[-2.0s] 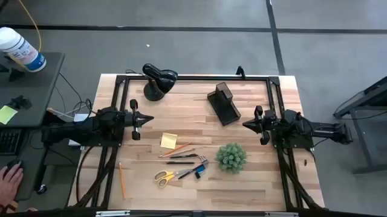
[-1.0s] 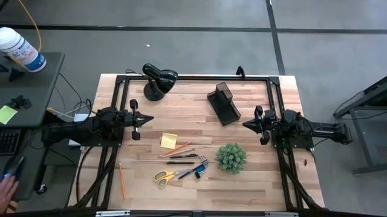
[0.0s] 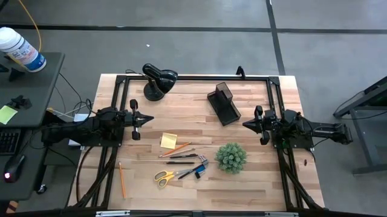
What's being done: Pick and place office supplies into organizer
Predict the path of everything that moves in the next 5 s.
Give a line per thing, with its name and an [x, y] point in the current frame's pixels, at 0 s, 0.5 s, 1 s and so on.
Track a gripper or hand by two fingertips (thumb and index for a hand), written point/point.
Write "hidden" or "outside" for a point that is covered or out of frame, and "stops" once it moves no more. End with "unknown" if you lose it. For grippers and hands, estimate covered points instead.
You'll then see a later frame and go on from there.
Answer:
passerby's left hand: outside outside outside [339, 37]/[333, 43] [296, 68]/[296, 73] [231, 37]/[232, 42] [172, 30]/[175, 35] [114, 19]/[119, 22] [53, 11]/[59, 14] outside outside
robot's left gripper: [154, 118]/[154, 118] [154, 118]/[154, 118] [154, 118]/[154, 118] [154, 118]/[154, 118] [154, 118]/[154, 118] [153, 117]/[153, 117] [152, 120]/[152, 120] [146, 125]/[146, 125] stops
robot's right gripper: [242, 125]/[242, 125] [242, 125]/[242, 125] [242, 125]/[242, 125] [242, 125]/[242, 125] [242, 119]/[242, 119] [246, 105]/[246, 104] [215, 96]/[215, 95] [188, 111]/[188, 109] [179, 125]/[180, 121] [171, 132]/[172, 128] [172, 137]/[172, 133]

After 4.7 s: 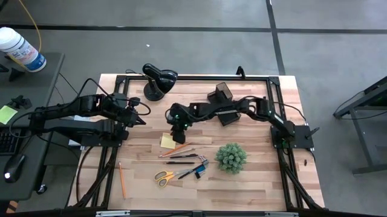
robot's left gripper: [146, 124]/[146, 124] [146, 124]/[146, 124] [146, 124]/[146, 124] [146, 123]/[146, 123] [146, 123]/[146, 123] [146, 122]/[146, 122] [149, 116]/[149, 116] stops
robot's right gripper: [170, 135]/[171, 131] [172, 137]/[173, 133] [174, 137]/[175, 135] [174, 133]/[174, 133] [186, 120]/[186, 120] [203, 112]/[203, 112] [221, 112]/[221, 112] [230, 113]/[230, 113] stops

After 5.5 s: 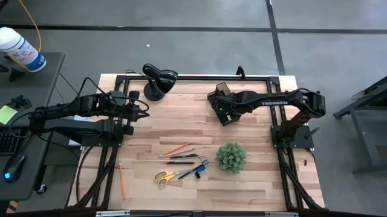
robot's left gripper: [150, 115]/[150, 115] [150, 115]/[150, 115] [150, 114]/[150, 114] [150, 121]/[150, 121] [150, 130]/[150, 130] [162, 150]/[162, 150] [156, 175]/[156, 175] [144, 178]/[144, 178] [145, 174]/[145, 174] stops
robot's right gripper: [233, 113]/[233, 112] [231, 114]/[235, 112] [212, 114]/[215, 111] [208, 121]/[210, 117] [207, 129]/[209, 125] [207, 141]/[209, 137] [202, 150]/[205, 147] [200, 150]/[203, 147] [201, 156]/[205, 153] stops

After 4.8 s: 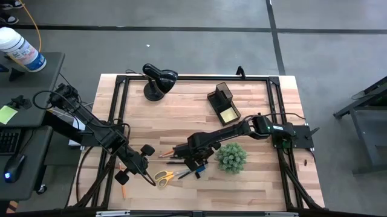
robot's left gripper: [145, 175]/[145, 175] [145, 175]/[145, 175] [146, 174]/[145, 174] [146, 174]/[146, 174] [146, 174]/[146, 174] [146, 173]/[146, 173] [147, 173]/[147, 173] [147, 173]/[147, 173] [147, 173]/[147, 173] [148, 172]/[148, 172] [151, 168]/[151, 168]
robot's right gripper: [203, 159]/[206, 156] [203, 159]/[206, 156] [204, 158]/[207, 155] [203, 160]/[206, 156] [204, 159]/[205, 157] [205, 163]/[206, 161] [205, 163]/[205, 163] [205, 160]/[205, 160] [202, 132]/[202, 132] [208, 102]/[208, 102] [212, 94]/[212, 94]

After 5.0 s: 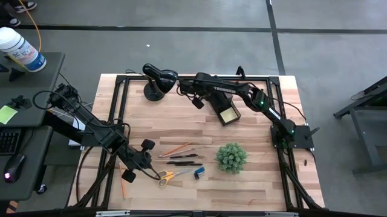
robot's left gripper: [151, 168]/[151, 168] [151, 168]/[151, 168] [151, 168]/[151, 168] [151, 168]/[151, 168] [149, 171]/[149, 171] [143, 177]/[143, 177] [144, 177]/[144, 177] stops
robot's right gripper: [212, 94]/[212, 94] [218, 99]/[218, 99] [216, 101]/[218, 98] [203, 105]/[206, 100] [197, 140]/[200, 135] [199, 174]/[200, 168] [202, 184]/[201, 179] [202, 180]/[200, 175] stops

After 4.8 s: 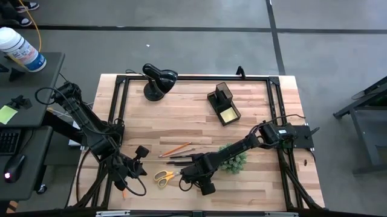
robot's right gripper: [201, 181]/[200, 176] [201, 179]/[200, 177] [203, 177]/[203, 177] [200, 141]/[200, 141] [207, 108]/[207, 108] [212, 99]/[212, 99] stops

